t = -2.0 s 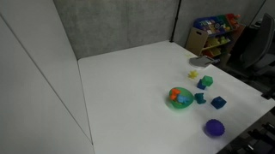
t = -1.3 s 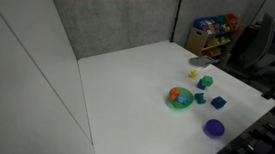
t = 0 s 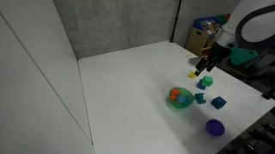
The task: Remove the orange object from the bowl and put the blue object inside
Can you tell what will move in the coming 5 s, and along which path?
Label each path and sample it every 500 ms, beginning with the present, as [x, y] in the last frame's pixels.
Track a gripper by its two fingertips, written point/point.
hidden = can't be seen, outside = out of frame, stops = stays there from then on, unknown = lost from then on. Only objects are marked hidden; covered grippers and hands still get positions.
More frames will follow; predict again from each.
orange toy: [174, 94] [174, 94] [174, 94] [174, 94] [173, 92] [176, 82] [189, 74] [201, 79] [201, 90] stops
gripper: [208, 72]/[197, 75] [191, 82]/[181, 86] [184, 87]/[175, 91] [179, 91]/[172, 94] [176, 89]/[172, 92] [178, 79]/[174, 80] [192, 70]/[187, 71] [209, 73]/[204, 74] [217, 72]/[207, 76] [220, 75]/[210, 79] [223, 85]/[215, 90]

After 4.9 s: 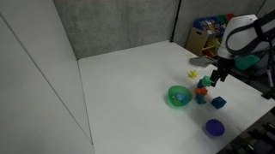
blue-purple scalloped cup: [215, 127] [215, 127] [215, 127] [215, 127] [215, 127] [215, 128] [215, 128] [214, 125] [207, 112] [195, 94] [186, 94]
gripper: [222, 82]/[213, 86] [224, 88]/[216, 93] [221, 96]/[213, 102] [218, 107]/[211, 112] [220, 115]/[212, 120] [222, 121]/[214, 127] [220, 123]/[213, 129] [218, 123]/[213, 128] [211, 109]/[206, 113] [199, 90]/[194, 93] [195, 83]/[186, 86]

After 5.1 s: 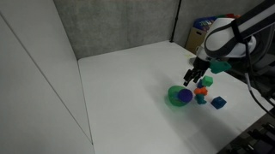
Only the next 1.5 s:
gripper: [195, 83]/[186, 86] [198, 76]/[189, 79] [216, 66]/[206, 69] [245, 51]/[231, 55]

